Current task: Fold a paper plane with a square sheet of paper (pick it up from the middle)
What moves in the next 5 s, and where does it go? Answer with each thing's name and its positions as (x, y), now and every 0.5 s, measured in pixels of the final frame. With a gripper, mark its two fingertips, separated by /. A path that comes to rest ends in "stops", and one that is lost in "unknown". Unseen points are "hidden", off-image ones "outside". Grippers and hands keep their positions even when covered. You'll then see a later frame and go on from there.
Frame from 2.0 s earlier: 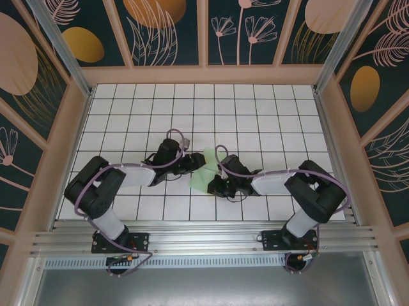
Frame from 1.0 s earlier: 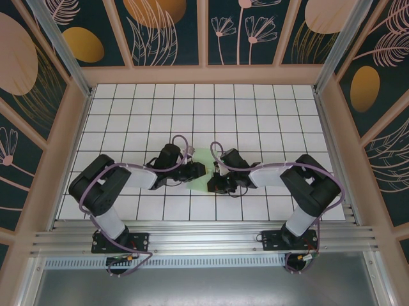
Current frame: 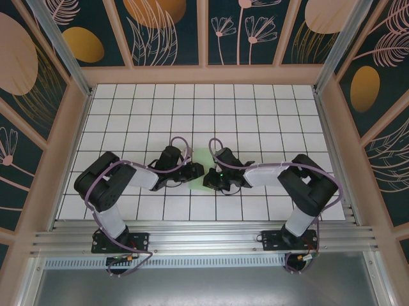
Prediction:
robot's left gripper: (202, 173)/(205, 172) (202, 172)/(207, 170) (201, 171)/(205, 169) (193, 165)/(197, 164) (186, 157)/(191, 154) (200, 169)/(203, 168) (199, 168)/(202, 167) (198, 167)/(201, 165) stops
robot's right gripper: (205, 184)/(206, 185) (206, 185)/(206, 185) (206, 185)/(207, 185) (206, 185)/(207, 185) (207, 185)/(207, 185) (207, 185)/(207, 185) (202, 177)/(202, 177) (201, 178)/(201, 178) (207, 185)/(208, 185) (207, 186)/(208, 186) (205, 183)/(206, 183)

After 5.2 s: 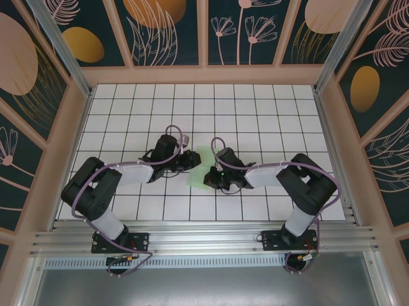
robot's left gripper: (200, 161)/(202, 160) (202, 172)/(202, 171) (201, 174)/(201, 174) (199, 170)/(200, 170) (194, 165)/(194, 165) (188, 158)/(188, 157) (190, 151)/(191, 151) (196, 163)/(196, 162) (196, 166)/(197, 165) stops
robot's right gripper: (205, 182)/(205, 183) (205, 182)/(205, 183) (205, 183)/(205, 183) (205, 182)/(205, 182) (205, 182)/(205, 182) (204, 182)/(204, 182) (201, 171)/(206, 173) (207, 165)/(215, 169) (209, 164)/(217, 168) (205, 163)/(212, 167) (204, 167)/(209, 170)

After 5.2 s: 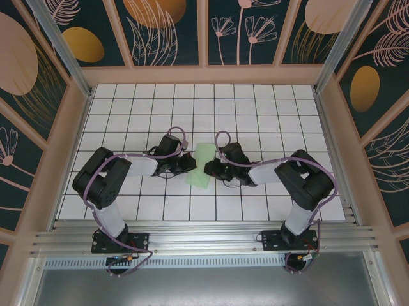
light green folded paper: (201, 165) (208, 162) (215, 160) (209, 162) (203, 164) stops
robot's left gripper: (196, 166)/(196, 166) (186, 153)/(188, 152) (155, 151)/(158, 149) (140, 153)/(144, 150) (172, 159)/(178, 155) (186, 155)/(192, 152) (188, 159)/(194, 155) (191, 156)/(196, 153) (194, 155)/(199, 152) (191, 154)/(200, 153) (197, 173)/(208, 178)
robot's right gripper: (205, 170)/(208, 171) (210, 162)/(211, 162) (231, 149)/(231, 149) (192, 169)/(199, 167) (212, 149)/(221, 152) (209, 156)/(216, 158) (208, 159)/(215, 162) (208, 162)/(214, 164) (208, 163)/(213, 166) (209, 163)/(210, 164) (209, 163)/(210, 164)

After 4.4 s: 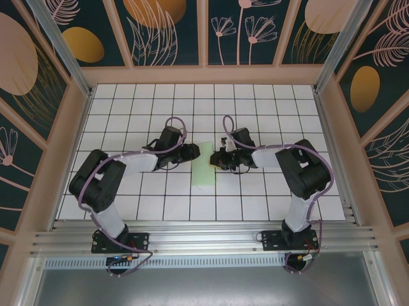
robot's left gripper: (191, 155)/(199, 152) (194, 169)/(205, 173) (202, 175)/(214, 184) (205, 174)/(213, 180) (208, 174)/(208, 175) (207, 174)/(208, 174) (210, 176)/(210, 176) (207, 174)/(208, 175) (204, 171)/(204, 171) stops
robot's right gripper: (209, 163)/(211, 164) (210, 163)/(210, 164) (209, 163)/(210, 164) (210, 163)/(211, 164) (210, 163)/(212, 164) (215, 158)/(219, 161) (208, 146)/(210, 147) (207, 152)/(209, 153) stops

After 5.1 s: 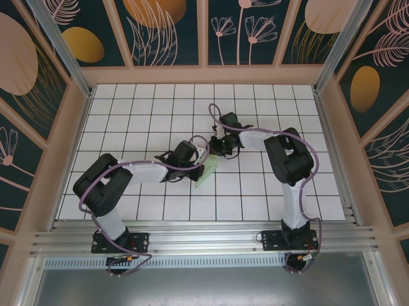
robot's right gripper: (208, 153)/(209, 153) (208, 153)/(209, 153) (208, 153)/(210, 153) (207, 153)/(210, 153) (207, 153)/(210, 153) (207, 153)/(210, 153) (207, 152)/(210, 153) (217, 150)/(219, 151) (206, 167)/(206, 168) (207, 172)/(207, 172) (209, 173)/(210, 173)

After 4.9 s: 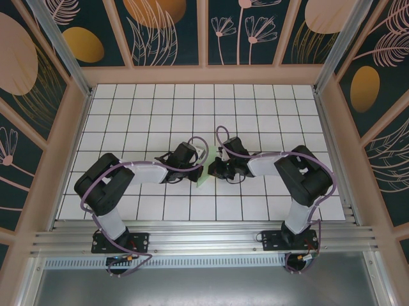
robot's left gripper: (200, 171)/(200, 171) (200, 171)/(201, 171) (200, 171)/(201, 171) (200, 171)/(201, 171) (200, 171)/(201, 171) (200, 170)/(201, 171) (196, 160)/(202, 161) (206, 173)/(208, 173) (206, 174)/(207, 173) stops
robot's right gripper: (209, 173)/(210, 173) (212, 166)/(213, 167) (213, 167)/(214, 167) (215, 165)/(216, 166) (211, 164)/(212, 165) (206, 170)/(207, 171) stops

